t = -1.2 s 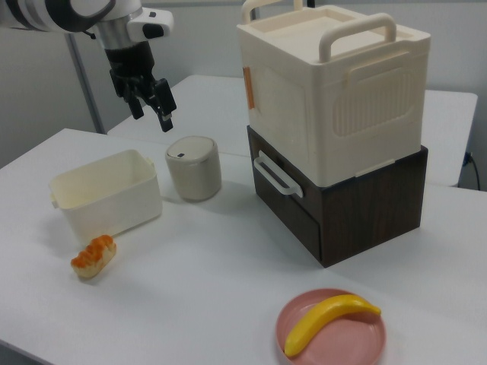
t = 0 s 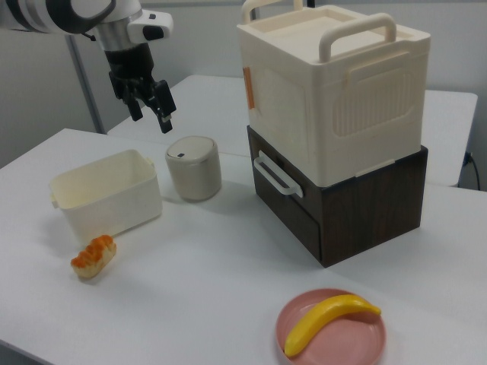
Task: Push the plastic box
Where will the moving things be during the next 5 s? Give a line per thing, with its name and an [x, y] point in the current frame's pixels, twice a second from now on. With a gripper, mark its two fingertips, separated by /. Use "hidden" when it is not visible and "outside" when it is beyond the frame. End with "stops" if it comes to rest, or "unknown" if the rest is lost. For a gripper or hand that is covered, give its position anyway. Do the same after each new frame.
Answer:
cream open plastic box: [107, 195] [107, 195] [107, 195] [107, 195] [107, 195] [107, 195] [107, 195] [106, 195] [105, 193] [104, 188] [103, 184]
gripper: [167, 131]/[140, 121] [167, 131]/[140, 121] [166, 136]/[136, 127] [156, 157]/[118, 156] [158, 178]/[116, 185] [150, 196]/[112, 206] [154, 203]/[118, 215] [146, 203]/[111, 216] [144, 200]/[110, 213] [142, 193]/[110, 207] [144, 182]/[113, 195]

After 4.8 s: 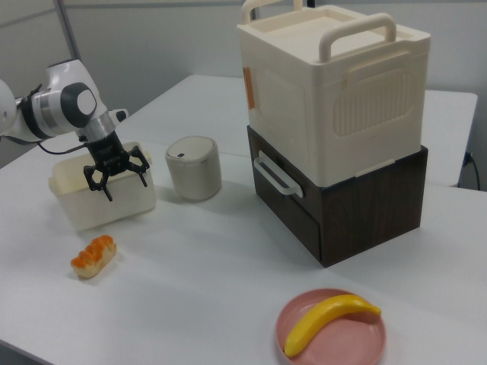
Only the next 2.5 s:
gripper: [145, 187]/[113, 200] [140, 178]/[110, 192] [150, 152]/[120, 166] [156, 112]/[121, 127] [148, 130]/[121, 124] [158, 132]/[131, 121]

